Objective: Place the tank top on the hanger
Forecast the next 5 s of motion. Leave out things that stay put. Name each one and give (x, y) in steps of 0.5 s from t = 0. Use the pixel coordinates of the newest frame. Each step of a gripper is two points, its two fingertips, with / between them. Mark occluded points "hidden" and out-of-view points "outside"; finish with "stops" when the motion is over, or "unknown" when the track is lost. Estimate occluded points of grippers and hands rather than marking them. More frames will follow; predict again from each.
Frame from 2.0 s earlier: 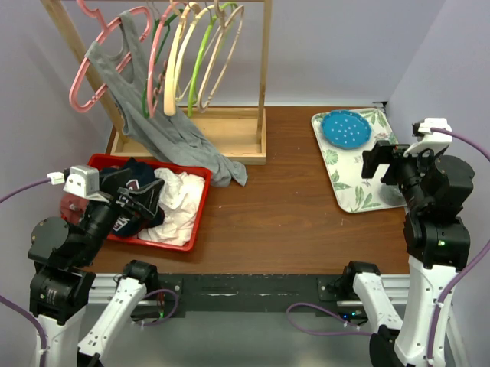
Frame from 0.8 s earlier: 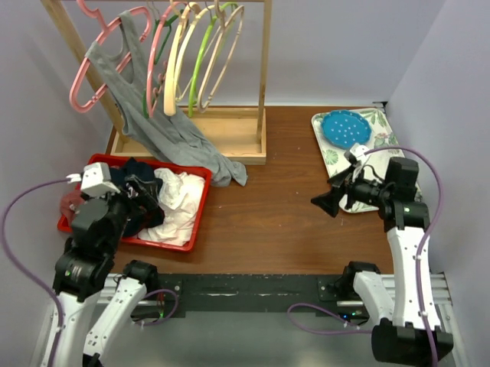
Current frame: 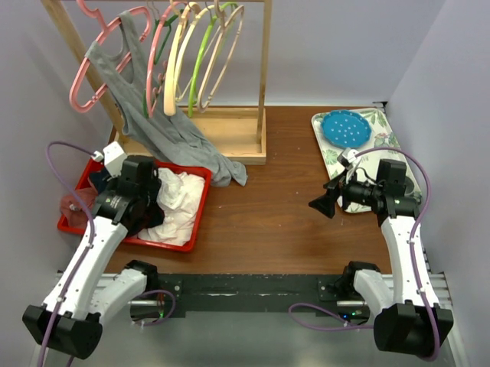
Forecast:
navy tank top with maroon trim: (132, 197) (132, 196) (134, 181) (151, 146) (244, 179) (272, 211) (275, 216) (275, 216) (275, 214) (280, 207) (273, 210)
robot's left gripper: (130, 190)/(147, 178) (127, 193)/(134, 187) (107, 149)/(107, 149) (131, 92)/(131, 92) (227, 126)/(227, 126) (273, 179)/(274, 179) (243, 176)/(260, 190) (253, 252)/(272, 264) (258, 253)/(259, 253) (251, 229)/(251, 229) (235, 226)/(235, 226)
robot's right gripper: (309, 203)/(323, 186) (310, 203)/(324, 186) (310, 202)/(324, 186) (310, 202)/(325, 186) (312, 202)/(327, 184) (327, 202)/(346, 180) (322, 240)/(324, 211) (296, 242)/(296, 217) (298, 227)/(298, 227) (320, 179)/(320, 179) (305, 188)/(307, 184)

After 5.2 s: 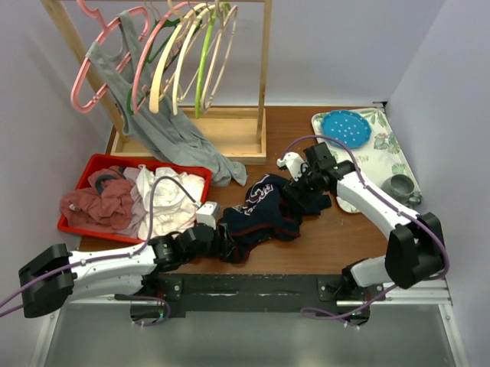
navy tank top with maroon trim: (268, 213) (267, 213) (266, 212) (278, 200) (293, 189) (286, 216) (277, 237) stops
robot's left gripper: (219, 239)/(234, 243) (227, 234)/(244, 240) (223, 263)/(238, 268) (238, 243)/(238, 243) (244, 146)/(244, 146) (253, 193)/(253, 193) (237, 229)/(250, 235) (225, 170)/(250, 187) (206, 74)/(241, 82) (197, 68)/(225, 72) (196, 68)/(220, 72)
robot's right gripper: (300, 204)/(312, 187) (301, 233)/(300, 206) (295, 237)/(295, 231) (313, 181)/(313, 180) (375, 97)/(385, 89) (340, 150)/(343, 147) (307, 217)/(318, 197) (295, 212)/(307, 191) stops

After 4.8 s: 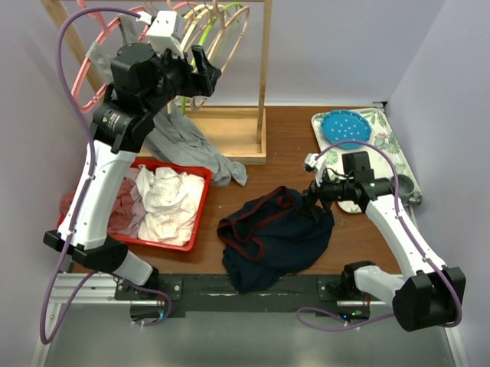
beige plastic hanger: (220, 54) (223, 50) (219, 55) (224, 52) (227, 58) (239, 126) (251, 190) (270, 206) (303, 194) (318, 197) (320, 204)
robot's left gripper: (193, 67)/(219, 70) (201, 73)/(221, 76) (200, 77)/(220, 80) (209, 76)/(210, 76) (208, 76)/(209, 76) (186, 123)/(187, 123) (209, 212)/(209, 213) (222, 220)/(223, 220) (217, 200)/(227, 211) (216, 226)/(228, 230) (232, 225)/(234, 225)
robot's right gripper: (295, 214)/(305, 194) (295, 214)/(305, 195) (296, 215)/(305, 195) (295, 216)/(305, 196) (296, 216)/(306, 196) (296, 221)/(303, 200) (306, 190)/(306, 156) (287, 211)/(283, 192) (301, 194)/(301, 193) (327, 193)/(328, 192) (325, 203)/(325, 202)

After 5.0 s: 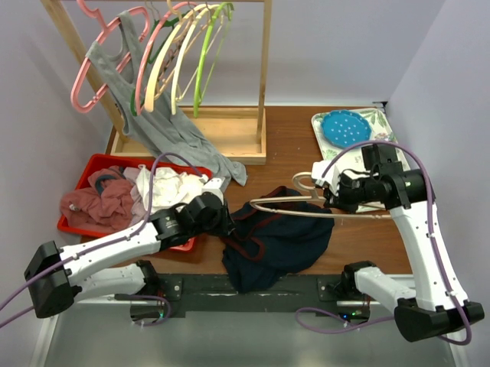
beige plastic hanger: (320, 203) (314, 212) (297, 214) (282, 214) (271, 208) (271, 210) (263, 217) (239, 203) (236, 207) (234, 208) (247, 215)
robot's left gripper: (232, 225)/(234, 225) (230, 218)/(230, 218) (238, 211)/(238, 211) (235, 190)/(252, 204) (239, 202)/(246, 231) (250, 218)/(251, 220) (244, 233)/(245, 235) (226, 220)/(227, 220) (227, 222)/(228, 222) (225, 224)/(226, 224) (234, 230)/(236, 231)
robot's right gripper: (325, 203)/(325, 202) (317, 211)/(317, 210) (300, 214)/(299, 213) (289, 212)/(289, 211) (281, 203)/(281, 202) (281, 208)/(280, 207) (282, 209)/(278, 200) (301, 183)/(309, 161) (272, 206)/(287, 199) (282, 196)/(284, 195) (303, 172)/(304, 172)

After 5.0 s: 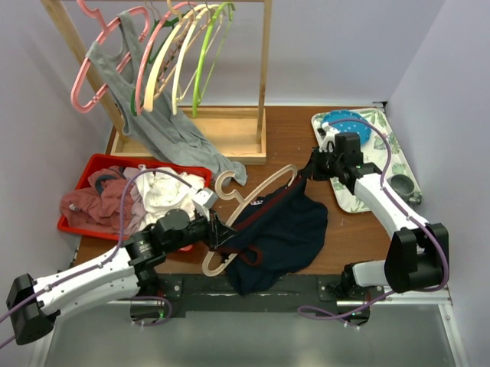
navy tank top with maroon trim: (276, 234) (277, 232) (277, 232) (276, 231) (276, 225) (274, 219) (272, 218) (272, 219) (269, 223) (266, 239) (264, 239)
beige plastic hanger: (247, 215) (250, 211) (250, 212) (251, 212) (258, 198) (265, 186) (266, 180) (267, 176) (272, 178) (273, 212) (264, 212)
robot's left gripper: (234, 230)/(235, 231) (234, 224)/(235, 225) (235, 226)/(236, 227) (238, 225)/(239, 226) (242, 209)/(243, 210) (253, 199)/(254, 200) (260, 195)/(261, 196) (257, 191)/(259, 192) (255, 193)/(257, 194) (255, 217)/(255, 219) (242, 217)/(243, 219)
robot's right gripper: (303, 172)/(304, 172) (305, 169)/(307, 169) (305, 166)/(308, 165) (300, 163)/(304, 160) (305, 184)/(315, 164) (299, 173)/(314, 160) (296, 153)/(305, 153) (286, 177)/(286, 177) (303, 206)/(310, 175) (291, 209)/(288, 184) (301, 203)/(301, 194)

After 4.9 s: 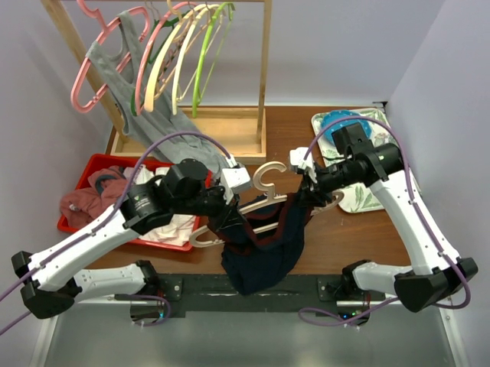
navy tank top with maroon trim: (264, 239) (264, 239) (263, 239) (263, 239) (263, 237) (257, 228) (243, 211) (224, 190) (203, 171) (189, 157) (186, 149)
beige plastic hanger: (266, 213) (257, 207) (254, 206) (254, 207) (252, 205) (223, 200) (196, 179) (171, 151) (149, 127) (136, 95) (136, 76)
robot's left gripper: (245, 217)/(246, 219) (238, 214)/(239, 216) (211, 201)/(224, 231) (211, 196)/(222, 225) (218, 218)/(218, 219) (205, 226)/(206, 227) (190, 192)/(191, 191) (170, 163)/(171, 163) (145, 142)/(146, 141) (126, 107)/(127, 107) (128, 83)/(130, 83)
robot's right gripper: (297, 204)/(297, 197) (302, 201)/(302, 199) (297, 202)/(297, 200) (296, 203)/(296, 201) (296, 207)/(293, 188) (303, 168)/(316, 148) (298, 191)/(309, 176) (301, 190)/(311, 174) (302, 191)/(311, 175) stops

